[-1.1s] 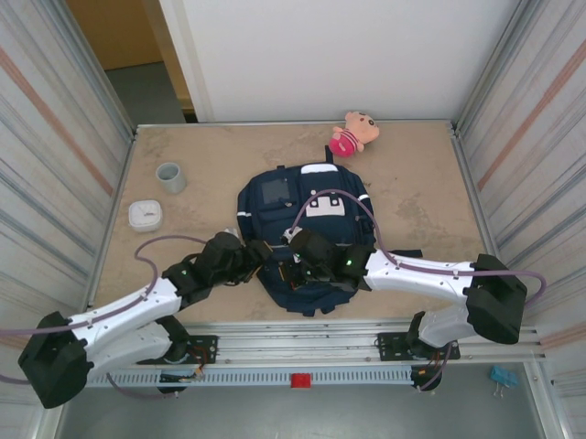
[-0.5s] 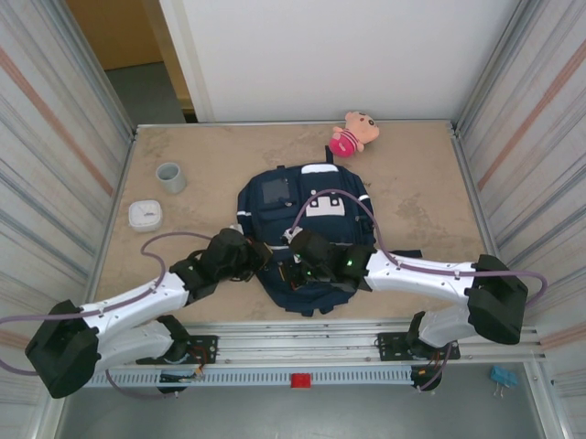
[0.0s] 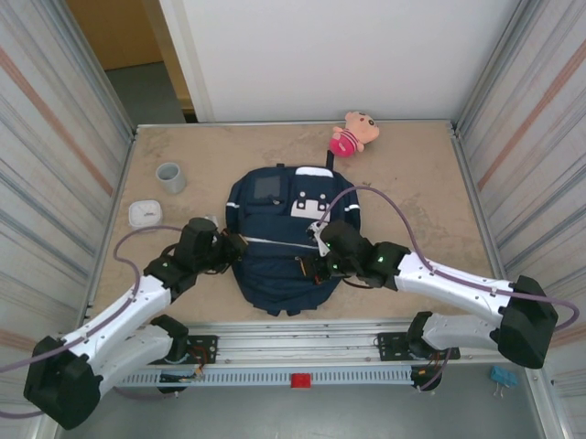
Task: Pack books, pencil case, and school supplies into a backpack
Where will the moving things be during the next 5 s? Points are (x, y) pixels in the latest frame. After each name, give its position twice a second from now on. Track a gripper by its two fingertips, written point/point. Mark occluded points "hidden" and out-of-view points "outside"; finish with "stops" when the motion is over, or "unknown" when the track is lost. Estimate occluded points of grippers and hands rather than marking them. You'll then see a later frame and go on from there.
robot's left gripper: (243, 241)/(244, 241) (240, 231)/(257, 235) (277, 244)/(282, 264) (275, 246)/(275, 249) (272, 238)/(277, 258) (300, 242)/(302, 255) (304, 251)/(305, 253) (302, 248)/(303, 249) (300, 253)/(300, 255) (296, 238)/(302, 261) (229, 224)/(259, 232)
robot's right gripper: (304, 265)/(305, 265) (305, 266)/(305, 266) (303, 268)/(303, 267) (320, 258)/(320, 258) (321, 259)/(322, 259) (321, 260)/(321, 260) (320, 261)/(321, 261) (327, 255)/(327, 255) (333, 243)/(334, 243) (329, 234)/(345, 235) (312, 234)/(341, 231)

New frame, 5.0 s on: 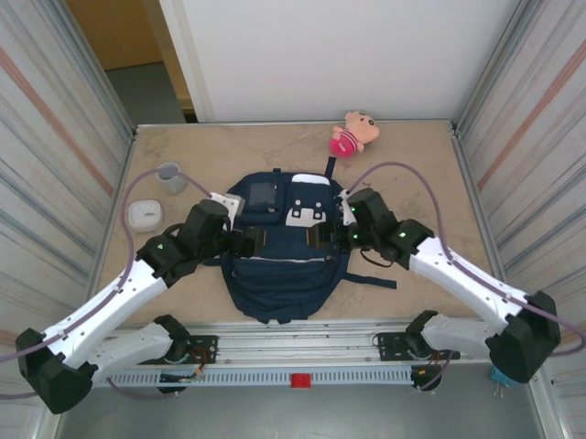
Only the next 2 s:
navy blue backpack: (287, 244) (288, 237) (291, 232) (295, 229) (298, 225)
robot's left gripper: (228, 225)/(259, 232) (229, 267)/(251, 267) (242, 241)/(268, 240) (186, 204)/(223, 206) (160, 231)/(194, 230)
robot's right gripper: (312, 235)/(341, 232) (314, 263)/(343, 264) (328, 236)/(356, 241) (386, 192)/(418, 198) (389, 217)/(420, 219)

